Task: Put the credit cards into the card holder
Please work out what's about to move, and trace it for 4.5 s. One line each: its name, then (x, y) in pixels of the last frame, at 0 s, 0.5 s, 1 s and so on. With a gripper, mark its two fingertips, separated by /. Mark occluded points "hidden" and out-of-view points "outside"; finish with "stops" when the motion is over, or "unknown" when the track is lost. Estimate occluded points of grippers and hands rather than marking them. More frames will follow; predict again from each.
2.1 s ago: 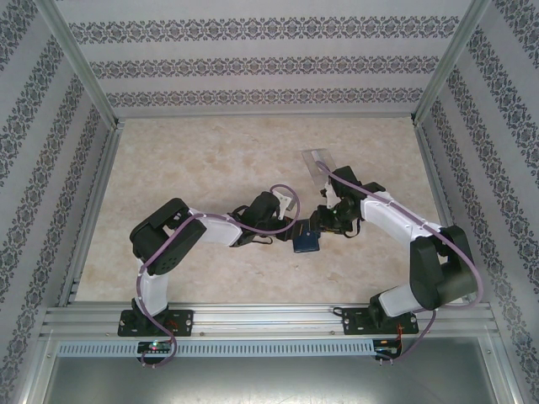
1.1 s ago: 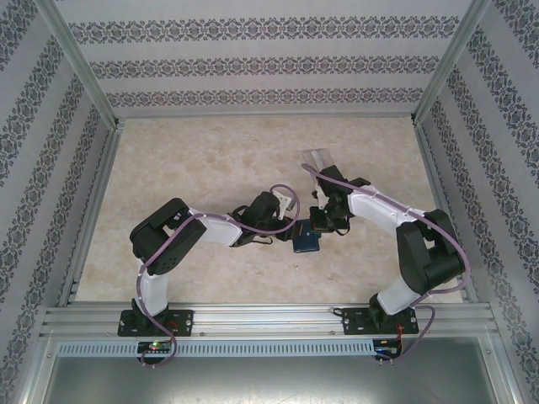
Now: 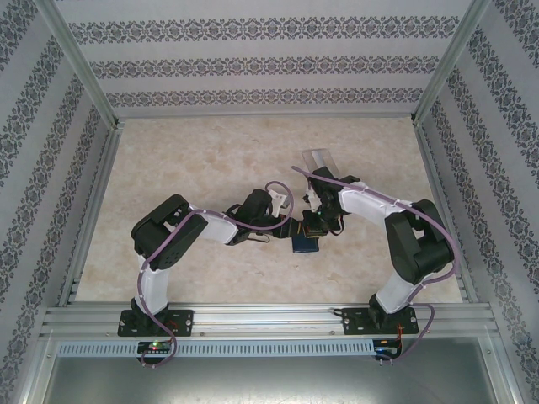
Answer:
robot's left gripper: (293, 226)/(299, 228) (293, 226)/(299, 228) (291, 227)/(297, 229) (279, 230)/(287, 232) (249, 201)/(270, 206) (177, 206)/(210, 212) (153, 211)/(184, 214) (161, 196)/(191, 199) (160, 195)/(189, 196) (161, 187)/(190, 189)
robot's right gripper: (309, 236)/(309, 236) (308, 237)/(308, 237) (304, 237)/(309, 237) (315, 225)/(320, 225) (326, 206)/(357, 204) (337, 214)/(369, 209) (356, 211)/(388, 211) (348, 192)/(377, 190) (353, 181)/(382, 183) (354, 182)/(383, 185)

